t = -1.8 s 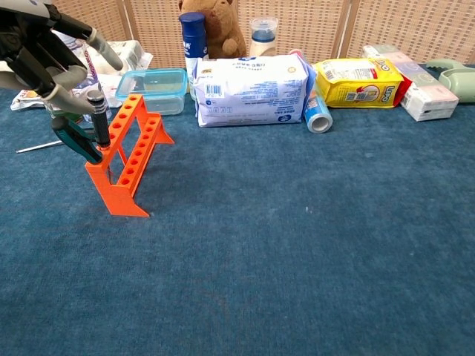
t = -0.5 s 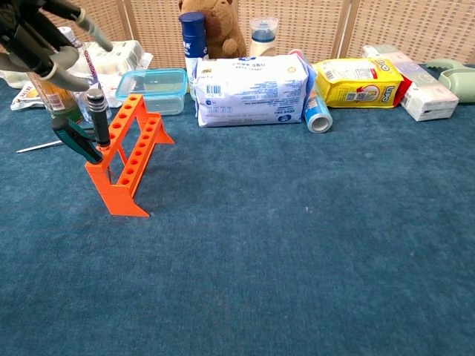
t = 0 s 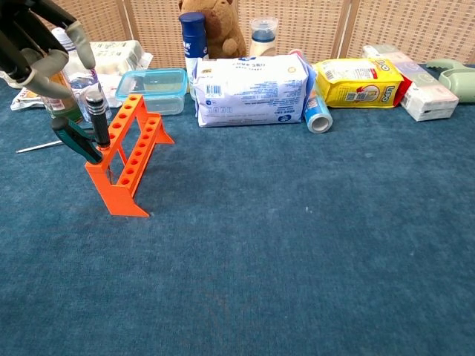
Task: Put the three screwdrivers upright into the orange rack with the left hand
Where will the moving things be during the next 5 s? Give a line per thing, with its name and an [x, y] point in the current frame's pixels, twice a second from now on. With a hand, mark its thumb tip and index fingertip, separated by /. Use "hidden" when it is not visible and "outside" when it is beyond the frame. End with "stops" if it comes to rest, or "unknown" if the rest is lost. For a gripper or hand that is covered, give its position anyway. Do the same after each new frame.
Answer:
five-fingered robot hand: [70, 94]/[91, 66] [74, 96]/[85, 81] [100, 105]/[107, 93] [93, 95]/[99, 84] [92, 77]/[99, 65] [123, 87]/[128, 76] [102, 87]/[108, 75] [105, 82]/[110, 71] [114, 93]/[119, 82] [98, 78]/[102, 67] [74, 69]/[79, 47]

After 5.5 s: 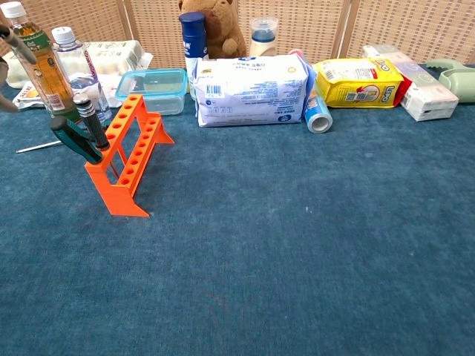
large teal and black screwdriver with loop: [80, 138] [80, 138] [80, 138] [80, 138] [80, 138] [82, 137] [87, 135] [90, 112] [39, 56] [25, 26] [50, 31]
five-fingered robot hand: [16, 111]/[34, 62] [35, 126]/[48, 87] [61, 136]/[75, 105] [78, 134]/[93, 110] [85, 137]/[104, 117] [90, 138]/[109, 121] [92, 135]/[112, 120] [86, 108]/[103, 88] [24, 50]/[39, 22] [3, 4]/[16, 0] [18, 0]/[33, 0]

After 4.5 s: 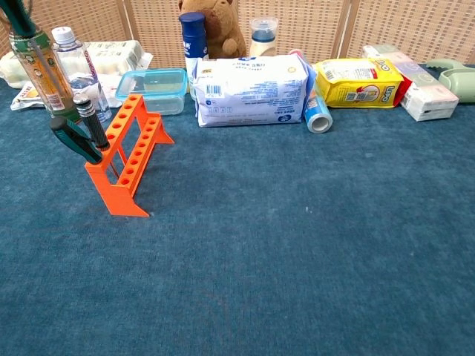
large teal and black screwdriver with loop: [25, 26] [50, 31] [65, 44] [66, 51] [62, 43] [63, 49] [65, 51] [64, 52] [62, 53] [62, 55] [63, 60]
five-fingered robot hand: [3, 4]/[16, 0] [18, 0]/[33, 0] [31, 17]/[46, 0] [35, 27]/[51, 1] [29, 17]/[46, 0] [32, 25]/[48, 0] [33, 29]/[50, 0] [34, 30]/[51, 0] [31, 31]/[51, 0] [31, 33]/[51, 2] [35, 41]/[52, 6]

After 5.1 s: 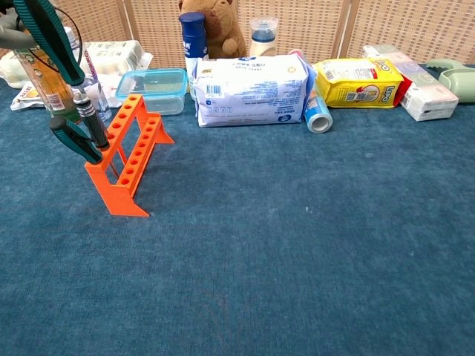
large teal and black screwdriver with loop: [64, 62] [64, 68] [69, 77] [74, 87] [81, 93] [89, 95] [87, 100] [86, 103] [93, 109] [99, 115] [99, 115]
five-fingered robot hand: [36, 42]/[52, 7] [36, 51]/[53, 16] [43, 63]/[59, 28] [50, 76]/[67, 43] [58, 82]/[76, 51] [68, 85]/[85, 53] [66, 90]/[84, 60] [64, 93]/[83, 63] [60, 93]/[85, 58] [57, 93]/[87, 52] outside

